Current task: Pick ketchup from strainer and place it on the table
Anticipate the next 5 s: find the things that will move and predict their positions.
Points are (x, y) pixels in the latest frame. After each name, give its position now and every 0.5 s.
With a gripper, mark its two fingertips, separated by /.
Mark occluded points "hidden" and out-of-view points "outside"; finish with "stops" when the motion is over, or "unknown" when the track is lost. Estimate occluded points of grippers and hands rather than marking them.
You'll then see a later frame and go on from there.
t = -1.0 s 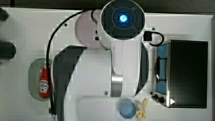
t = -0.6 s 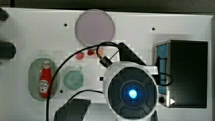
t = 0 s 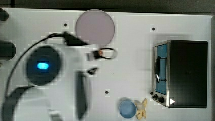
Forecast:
red ketchup bottle: hidden (46, 81) (46, 81) (46, 81) (46, 81) (46, 81) (39, 74) (27, 62) (45, 48) (96, 31) hidden
gripper: (90, 66)/(72, 56) (43, 76)/(22, 73) (32, 83)/(13, 85) (46, 84)/(30, 84) (51, 86)/(36, 86) (50, 87)/(40, 86) (46, 89)/(36, 88) (22, 76)/(9, 73) (45, 61)/(33, 55) (97, 48)/(87, 41) (123, 54)/(112, 48)

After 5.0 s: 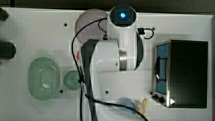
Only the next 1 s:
gripper: (123, 54)/(112, 47) (117, 66)/(108, 61) (117, 73)/(104, 68)

